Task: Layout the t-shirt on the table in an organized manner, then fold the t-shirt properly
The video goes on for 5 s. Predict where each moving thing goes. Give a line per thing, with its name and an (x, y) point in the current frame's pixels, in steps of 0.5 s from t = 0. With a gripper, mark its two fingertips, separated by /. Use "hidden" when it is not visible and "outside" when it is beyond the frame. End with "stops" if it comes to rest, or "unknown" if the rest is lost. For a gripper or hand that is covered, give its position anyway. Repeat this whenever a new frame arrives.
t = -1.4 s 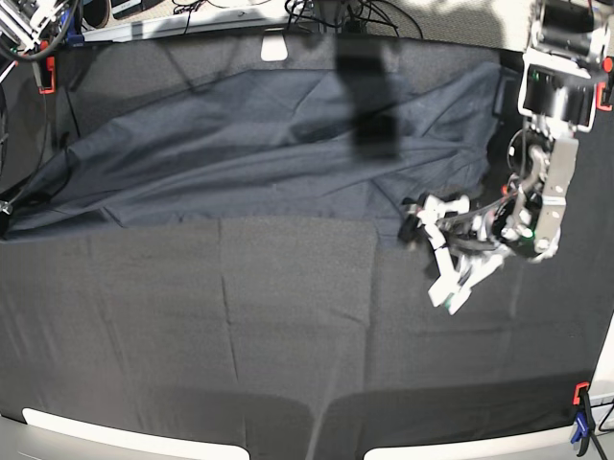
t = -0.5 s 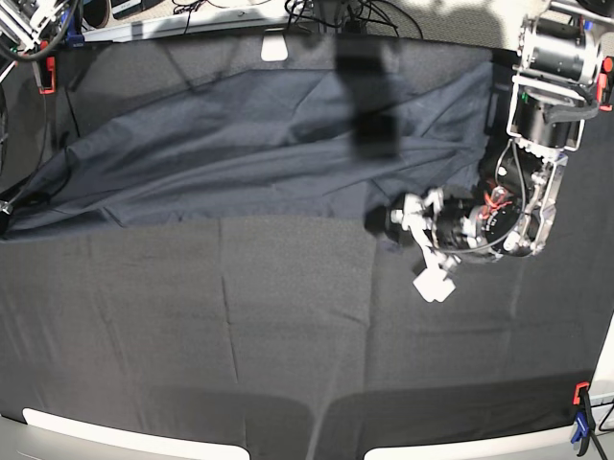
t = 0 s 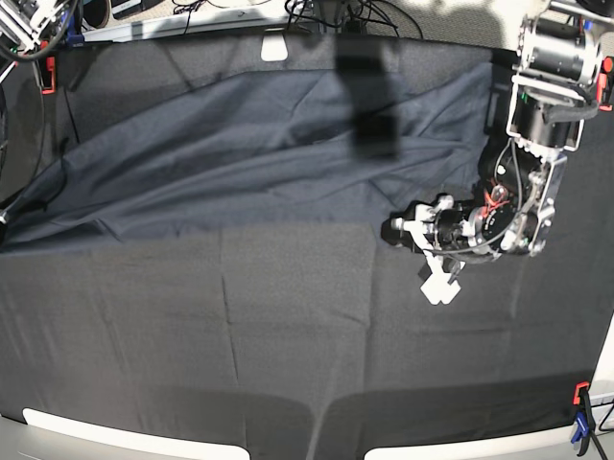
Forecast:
dark blue-grey t-shirt: (274, 162) (282, 193) (290, 223) (302, 232) (317, 227) (318, 250) (326, 247) (322, 253) (317, 255) stops
robot's left gripper: (385, 230)/(385, 230) (434, 327)/(433, 327) (479, 347)/(478, 347) (457, 361)/(456, 361) (480, 375)/(479, 375) (481, 393)/(480, 393) (469, 341)/(468, 341) (452, 413)/(451, 413) (478, 416)/(457, 418) (441, 390)/(428, 387) (424, 264)/(410, 254)
robot's right gripper: outside outside (35, 345)/(34, 345) (65, 338)/(64, 337) (116, 377)/(114, 377) (114, 439)/(113, 439) (131, 364)/(129, 364) (122, 424)/(108, 423) (142, 429)/(113, 426) (176, 393)/(151, 398) (202, 258)/(175, 276)

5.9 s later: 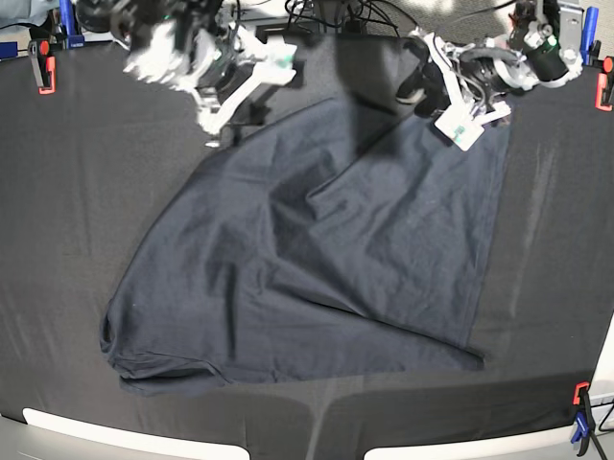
dark blue-grey t-shirt: (317, 255) (317, 255) (316, 253) (313, 247) (311, 238) (311, 238) (311, 238) (313, 244) (319, 271) (320, 297) (312, 315)
robot's left gripper: (414, 110)/(400, 98) (415, 113)/(401, 101) (415, 113)/(400, 101) (423, 112)/(409, 100) (427, 121)/(412, 110) (427, 121)/(412, 110) (427, 121)/(412, 110) (427, 121)/(412, 110) (427, 123)/(412, 112) (440, 144)/(424, 134) (440, 144)/(424, 134)
robot's right gripper: (258, 75)/(257, 108) (240, 131)/(238, 157) (235, 139)/(234, 149) (204, 157)/(204, 157) (210, 183)/(210, 184) (175, 139)/(166, 169) (194, 134)/(189, 160) (220, 145)/(216, 160) (263, 241)/(263, 243) (302, 339)/(301, 341) (274, 400)/(273, 401)

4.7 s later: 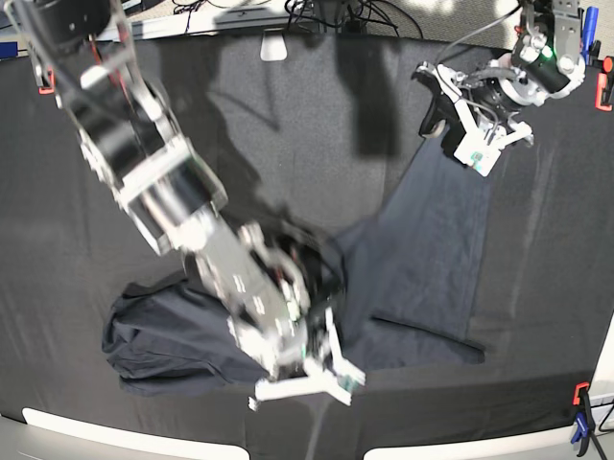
dark blue-grey t-shirt: (319, 305) (307, 321) (307, 319) (307, 319) (307, 319) (307, 319) (307, 319) (306, 320) (301, 324) (302, 316) (288, 287)
robot's left gripper: (440, 144)/(424, 134) (440, 144)/(424, 134) (440, 145)/(424, 135) (443, 161)/(427, 151) (442, 168)/(426, 157) (418, 197)/(399, 179) (423, 198)/(407, 182) (428, 201)/(427, 201) (473, 251)/(472, 250) (527, 252)/(526, 251) (543, 229)/(542, 229)
robot's right gripper: (305, 362)/(304, 364) (270, 404)/(258, 417) (289, 379)/(268, 399) (301, 294)/(284, 317) (279, 313)/(278, 314) (272, 316)/(271, 317) (271, 315)/(270, 316) (274, 317)/(273, 318) (263, 357)/(262, 358) (200, 269)/(199, 270) (116, 206)/(116, 207)

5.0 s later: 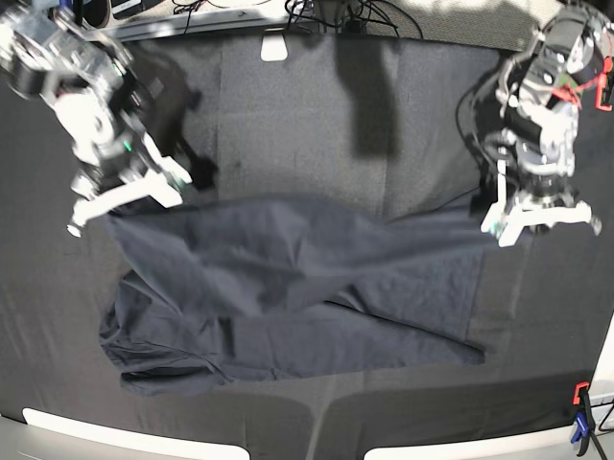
dark blue-grey t-shirt: (288, 287) (281, 279) (290, 296) (297, 302) (294, 302) stops
robot's left gripper: (543, 229)/(542, 229) (543, 230)/(542, 229) (529, 233)/(528, 233) (524, 236)/(523, 235) stops
robot's right gripper: (116, 206)/(116, 207) (132, 202)/(131, 203) (112, 322)/(111, 323) (136, 356)/(132, 357) (193, 353)/(172, 368) (212, 224)/(196, 251) (170, 219)/(157, 245) (198, 240)/(179, 258) (183, 251)/(173, 260) (192, 246)/(175, 259) (181, 241)/(171, 247)

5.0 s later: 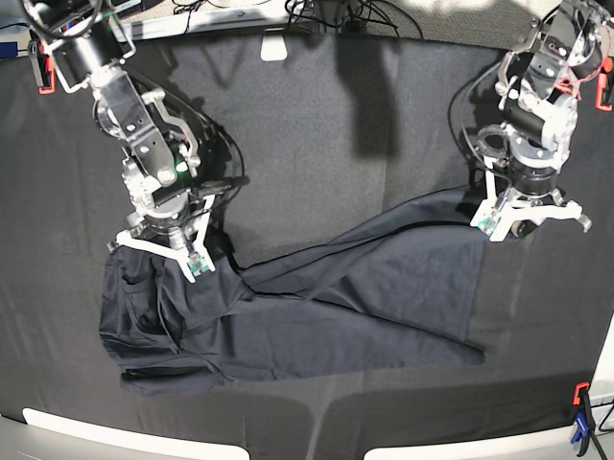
dark blue-grey t-shirt: (292, 302) (285, 298) (289, 268) (299, 230) (297, 201) (298, 207) (294, 233) (292, 249) (292, 254) stops
robot's left gripper: (522, 234)/(521, 233) (542, 224)/(541, 223) (527, 165)/(526, 164) (526, 104)/(525, 103) (535, 98)/(534, 97) (511, 122)/(510, 121) (502, 201)/(501, 200) (503, 237)/(502, 236) (505, 252)/(504, 252) (496, 241)/(495, 241) (496, 241)/(495, 240)
robot's right gripper: (181, 241)/(171, 247) (172, 225)/(172, 225) (151, 107)/(151, 107) (133, 6)/(133, 6) outside (111, 65)/(111, 65) (112, 175)/(112, 175) (101, 227)/(101, 227) (107, 262)/(107, 263) (152, 303)/(152, 303) (182, 315)/(182, 316)

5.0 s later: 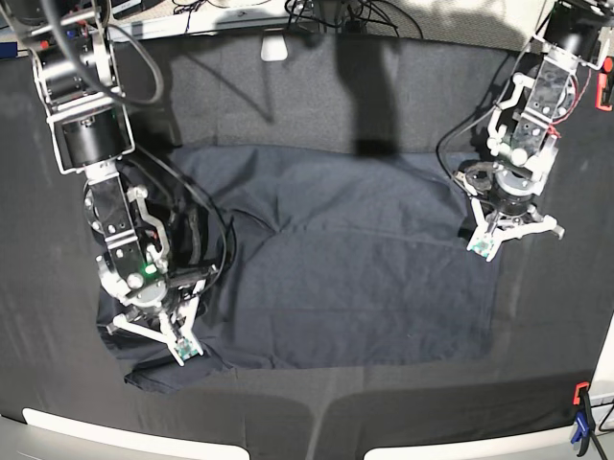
dark blue-grey t-shirt: (292, 259) (292, 259) (292, 259) (292, 259) (292, 259) (286, 256) (279, 253) (274, 251) (272, 249) stops
robot's left gripper: (496, 241)/(495, 240) (515, 239)/(489, 224) (533, 247)/(506, 234) (530, 242)/(503, 228) (530, 242)/(503, 228) (530, 242)/(503, 228) (523, 236)/(494, 223) (460, 181)/(429, 169) (449, 185)/(421, 173) (449, 186)/(422, 172) (467, 171)/(440, 155)
robot's right gripper: (182, 315)/(182, 316) (192, 306)/(166, 321) (193, 293)/(165, 306) (110, 160)/(83, 168) (120, 160)/(94, 165) (82, 170)/(81, 170) (61, 177)/(60, 177) (61, 177)/(60, 177) (47, 178)/(46, 178) (32, 173)/(22, 176) (6, 189)/outside

